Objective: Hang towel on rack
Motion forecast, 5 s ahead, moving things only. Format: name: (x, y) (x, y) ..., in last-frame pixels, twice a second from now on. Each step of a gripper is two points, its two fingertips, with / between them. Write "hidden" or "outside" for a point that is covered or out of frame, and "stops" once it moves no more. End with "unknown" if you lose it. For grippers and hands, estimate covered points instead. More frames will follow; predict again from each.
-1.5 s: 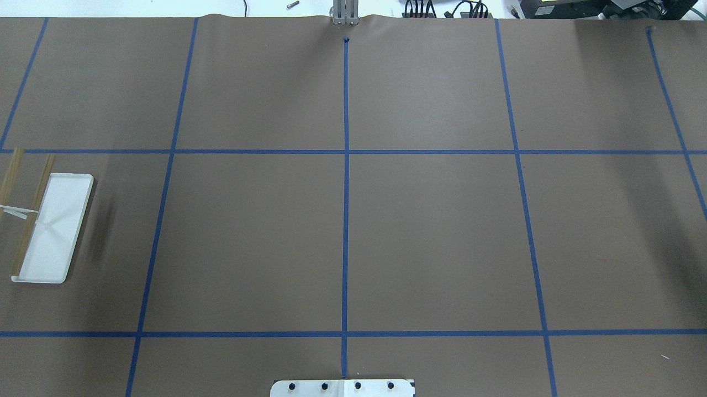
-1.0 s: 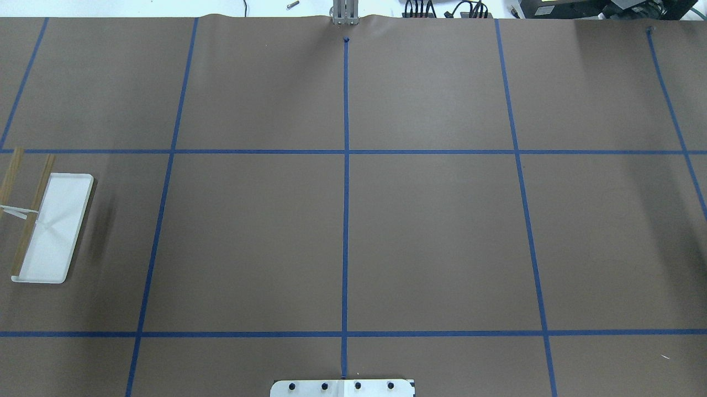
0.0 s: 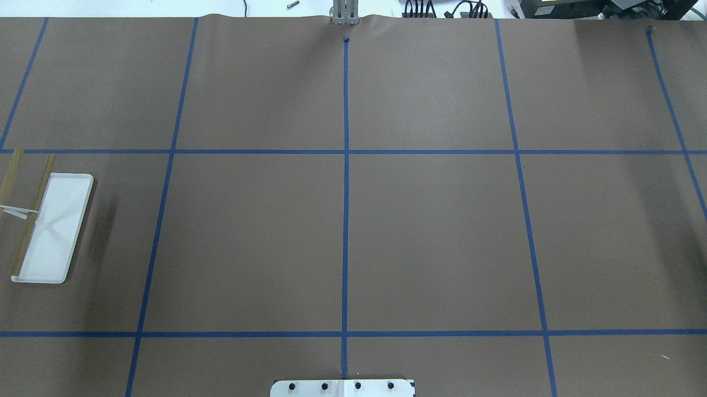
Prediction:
blue towel: hidden hidden hidden hidden hidden hidden (705, 203) (695, 161) (644, 108) (554, 81) (462, 95)
robot's left gripper: outside outside outside outside outside outside outside outside outside/(15, 50) (60, 77)/(90, 51) (129, 70)/(152, 34)
robot's right gripper: outside outside outside outside outside outside outside outside (676, 92)/(677, 91) (576, 74)/(577, 73) (481, 88)/(483, 88)

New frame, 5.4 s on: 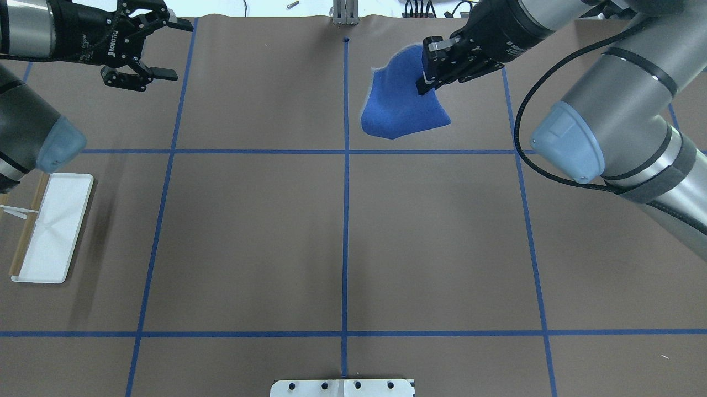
blue towel: (402, 97) (369, 96) (333, 101) (314, 103) (306, 99) (302, 98) (300, 100) (299, 103) (300, 106) (301, 106) (298, 100)
robot's left gripper: (178, 74)/(192, 29) (216, 82)/(214, 31) (255, 108)/(248, 56) (276, 125)/(270, 74) (283, 136)/(275, 85) (289, 141)/(277, 90) (290, 137)/(279, 90) (292, 127)/(283, 91) (290, 125)/(282, 95) (285, 110)/(285, 109) (272, 97)/(271, 96)
robot's right gripper: (421, 90)/(423, 90) (387, 88)/(389, 89) (351, 93)/(353, 94) (333, 95)/(335, 96) (323, 91)/(326, 91) (320, 91)/(322, 91) (317, 91)/(319, 92) (315, 95)/(317, 95) (316, 99)/(318, 100) (317, 100)/(319, 100) (326, 100)/(328, 101)

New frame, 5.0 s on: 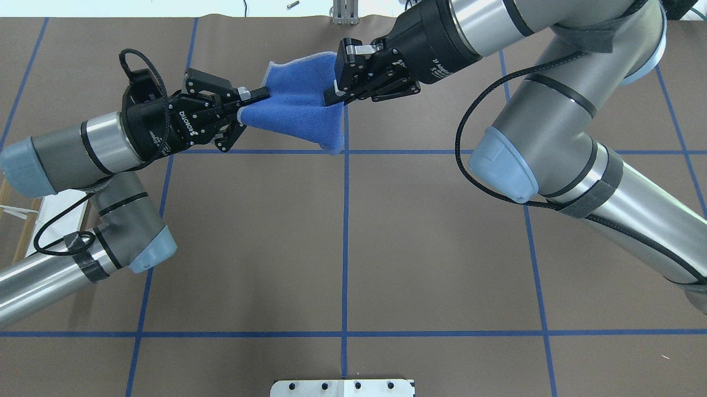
blue towel: (298, 99) (215, 84) (149, 83) (74, 115) (52, 167) (55, 191) (47, 199) (45, 213) (36, 212) (31, 207) (31, 206)
robot's left gripper: (270, 96)/(270, 95) (209, 58)/(209, 57) (107, 46)/(106, 45) (33, 79)/(33, 79) (10, 136)/(10, 135) (15, 150)/(15, 150) (8, 169)/(8, 169) outside outside outside outside
robot's right gripper: (327, 100)/(330, 101) (343, 83)/(375, 94) (386, 69)/(427, 86) (445, 63)/(482, 81) (471, 72)/(507, 90) (486, 76)/(521, 94) (511, 87)/(546, 107) (531, 83)/(568, 104) (534, 79)/(570, 101) (537, 76)/(573, 98) (540, 72)/(576, 95)

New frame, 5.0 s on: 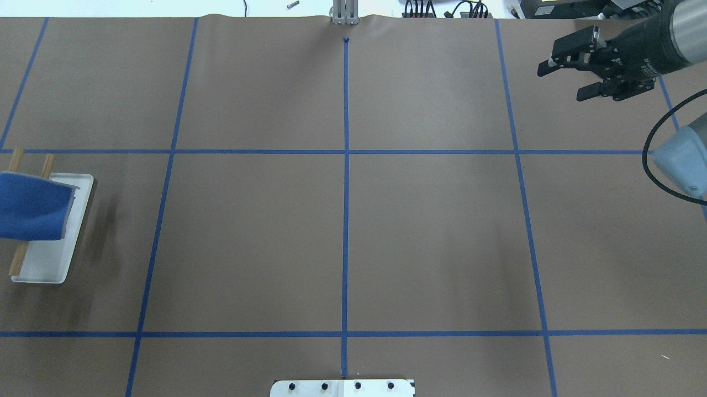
robot's right gripper: (540, 72)/(576, 95) (557, 63)/(593, 87) (620, 76)/(660, 88) outside outside outside outside outside outside outside outside

